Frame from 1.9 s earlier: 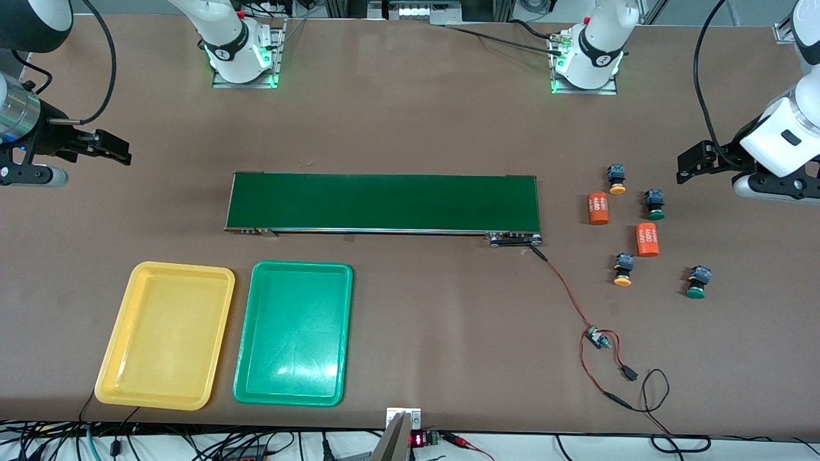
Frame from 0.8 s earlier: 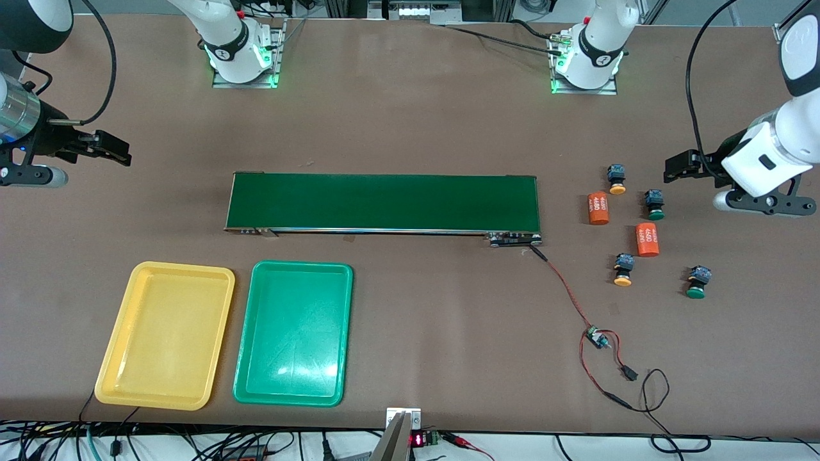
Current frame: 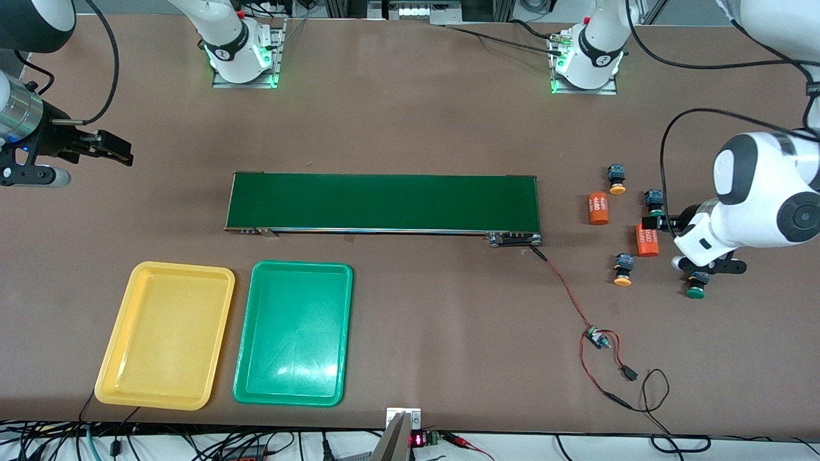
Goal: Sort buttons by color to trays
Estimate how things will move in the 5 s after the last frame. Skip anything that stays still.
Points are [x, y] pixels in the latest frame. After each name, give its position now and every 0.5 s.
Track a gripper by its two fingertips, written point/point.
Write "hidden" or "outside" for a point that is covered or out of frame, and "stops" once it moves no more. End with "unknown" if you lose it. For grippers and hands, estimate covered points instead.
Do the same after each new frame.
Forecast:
orange cylinder with white print: [647, 239] [647, 239] [647, 239] [653, 242] hidden hidden hidden [506, 207] [494, 201] [489, 196] [482, 195]
robot's left gripper: [646, 224]/[684, 226] [643, 238]/[680, 240] [633, 243]/[663, 245] [640, 245]/[658, 248] [642, 233]/[660, 241] [591, 212]/[599, 230] [540, 199]/[541, 219] [505, 198]/[505, 216] [506, 190]/[506, 223] [529, 188]/[548, 221] [595, 234]/[633, 255]

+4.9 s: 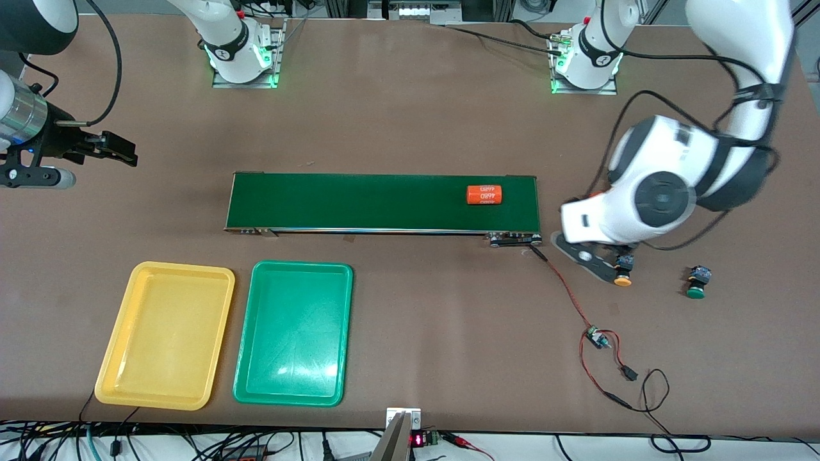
orange cylinder with white print: [484, 195] [476, 195] [468, 195] [461, 195] [453, 196] [446, 196] [438, 196] [430, 196] [422, 196] [414, 196] [405, 199]
yellow push button: [623, 269] [623, 269] [623, 269] [623, 269] [621, 267] [590, 245] [535, 216] [507, 204] [498, 202] [492, 201] [483, 201]
robot's left gripper: [572, 220]/[606, 245] [615, 252]/[654, 266] [605, 256]/[639, 265] [606, 260]/[637, 267] [613, 261]/[627, 264] [593, 236]/[608, 240] [528, 203]/[543, 205] [498, 192]/[513, 194] [493, 193]/[520, 196] [543, 205]/[581, 206] [620, 216]/[659, 210]

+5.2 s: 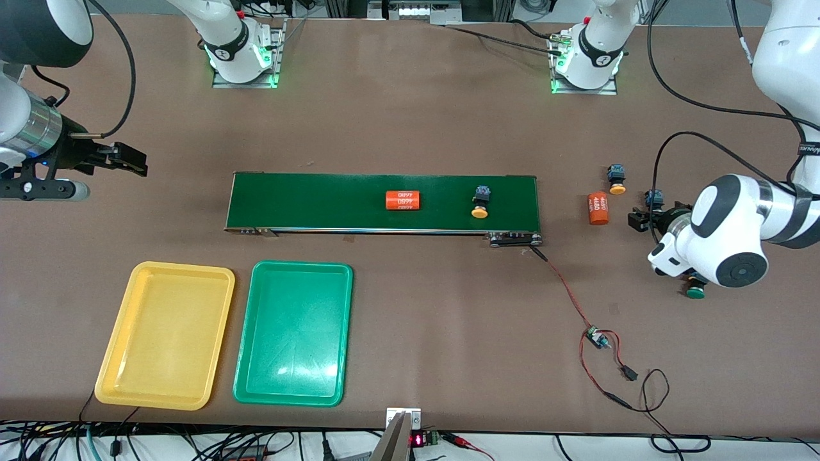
orange cylinder with white print: [402, 200] [395, 199] [388, 199] [380, 199] [373, 199] [366, 199] [358, 199] [350, 199] [342, 199] [333, 199] [326, 198]
yellow push button: [480, 201] [472, 201] [466, 201] [459, 201] [452, 201] [444, 201] [437, 201] [428, 201] [420, 201] [411, 201] [404, 201]
green push button: [655, 204] [655, 204] [655, 204] [655, 206] [649, 211] [592, 208] [525, 207] [498, 207] [494, 207] [486, 207] [478, 207]
robot's left gripper: [634, 211]/[672, 205] [645, 208]/[678, 205] [638, 200]/[666, 198] [645, 199]/[659, 200] [645, 204]/[661, 207] [577, 195]/[593, 199] [511, 196]/[526, 199] [495, 196]/[515, 199] [521, 203]/[557, 206] [589, 214]/[626, 215] [588, 210]/[622, 212]
robot's right gripper: [94, 170]/[143, 172] [100, 157]/[148, 158] [105, 154]/[152, 154] [152, 152]/[195, 152] [232, 142]/[273, 143] [267, 148]/[306, 150] [289, 165]/[325, 166] [303, 169]/[338, 169] [312, 169]/[347, 166] [329, 176]/[364, 174] [337, 194]/[372, 194]

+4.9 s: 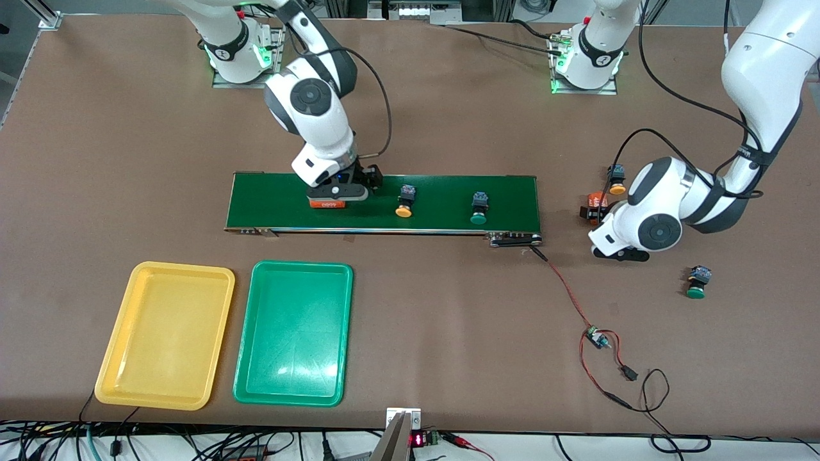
orange cylinder with white print: [327, 199] [319, 198] [311, 197] [302, 197] [294, 197] [286, 197] [279, 197] hidden hidden [254, 197] [246, 197]
orange cylinder with white print: [598, 207] hidden hidden hidden [520, 204] [511, 205] [506, 205] [497, 202] [485, 199] [477, 200] [469, 200]
yellow push button: [405, 201] [397, 201] [389, 201] [381, 201] [373, 201] [366, 201] [359, 201] [330, 213] [256, 230] [173, 247] [142, 274]
green push button: [479, 207] [471, 207] [463, 207] [455, 207] [446, 207] [439, 207] [431, 207] [423, 206] [413, 206] [405, 206] [397, 206]
robot's left gripper: [588, 210]/[623, 212] [578, 205]/[607, 208] [588, 207]/[605, 209] [563, 202]/[581, 209] [520, 194]/[531, 209] [510, 198]/[513, 215] [512, 191]/[516, 221] [526, 189]/[550, 215] [563, 208]/[600, 225] [617, 223]/[659, 231] [628, 215]/[668, 216]
robot's right gripper: [336, 193]/[371, 192] [337, 200]/[372, 200] [336, 198]/[371, 200] [338, 197]/[373, 200] [340, 198]/[375, 203] [341, 198]/[374, 205] [343, 201]/[369, 207] [333, 210]/[348, 213] [248, 231]/[266, 231] [162, 248]/[181, 247] [132, 283]/[150, 281]

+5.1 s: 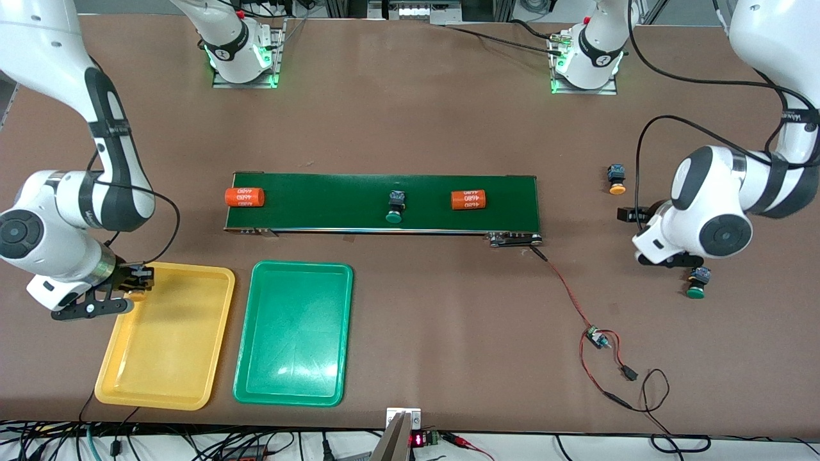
orange cylinder with white print: [245, 197] [237, 196] [229, 196] [221, 202] [214, 221] [211, 228] stops
orange cylinder with white print: [468, 200] [462, 200] [454, 200] [446, 200] [439, 200] [431, 200] [423, 200] [415, 199] [409, 199] [401, 199] [393, 199]
yellow push button: [137, 280] [149, 291] [158, 298] stops
yellow push button: [616, 178] [616, 178] [616, 178] [616, 179] [614, 182] [583, 193] [529, 202] [504, 207] [497, 207] [490, 207] [483, 207]
green push button: [396, 206] [389, 206] [381, 206] [374, 206] [367, 206] [358, 206] [350, 206] [343, 206] [336, 206] [328, 206] [320, 206]
robot's left gripper: [626, 212]/[665, 213] [608, 184]/[641, 187] [596, 177]/[627, 178] [597, 178]/[626, 178] [603, 173]/[616, 174] [592, 190]/[607, 193] [514, 194]/[528, 197] [494, 200]/[518, 204] [551, 217]/[585, 215] [634, 236]/[673, 238] [677, 266]/[717, 275]
robot's right gripper: [129, 288]/[147, 286] [138, 300]/[155, 297] [141, 305]/[168, 300] [137, 294]/[171, 291] [158, 242]/[195, 242] [172, 194]/[210, 195] [187, 154]/[226, 155] [218, 153]/[257, 157] [247, 169]/[283, 175] [280, 183]/[314, 187] [285, 189]/[319, 193]

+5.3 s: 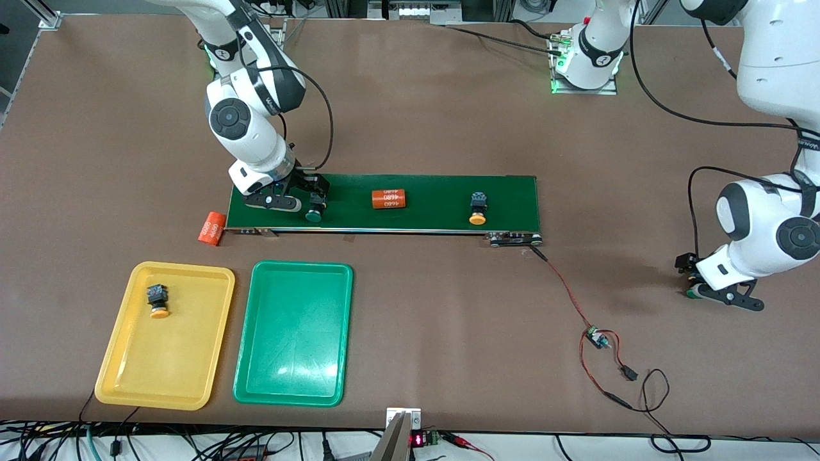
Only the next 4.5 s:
orange cylinder with white print: [388, 199] [381, 199] [365, 199] [357, 199] [349, 199] [341, 199] [333, 199] [326, 197] [317, 197] [310, 197]
yellow push button: [478, 207] [471, 207] [454, 207] [447, 207] [439, 207] [431, 207] [423, 207] [414, 207] [407, 207] [400, 207]
green push button: [315, 206] [309, 206] [294, 205] [259, 223] [251, 228] [251, 228] [251, 228] [260, 256] [275, 278] [281, 282]
green push button: [698, 282] [698, 282] [691, 280] [682, 273] [679, 271] [678, 271] [661, 266] [628, 260] [551, 237] [497, 206]
robot's left gripper: [681, 271]/[719, 281] [676, 273]/[712, 285] [679, 276]/[702, 284] [682, 278]/[698, 282] [682, 278]/[698, 282] [669, 268]/[684, 272] [648, 261]/[664, 266] [626, 260]/[643, 263] [539, 229]/[556, 231] [490, 202]/[506, 203]
robot's right gripper: [288, 191]/[320, 195] [288, 198]/[319, 202] [296, 204]/[310, 206] [248, 230]/[265, 231] [242, 227]/[260, 228] [243, 227]/[260, 228] [243, 227]/[260, 228] [251, 255]/[267, 255] [266, 280]/[281, 281] [265, 285]/[289, 286]

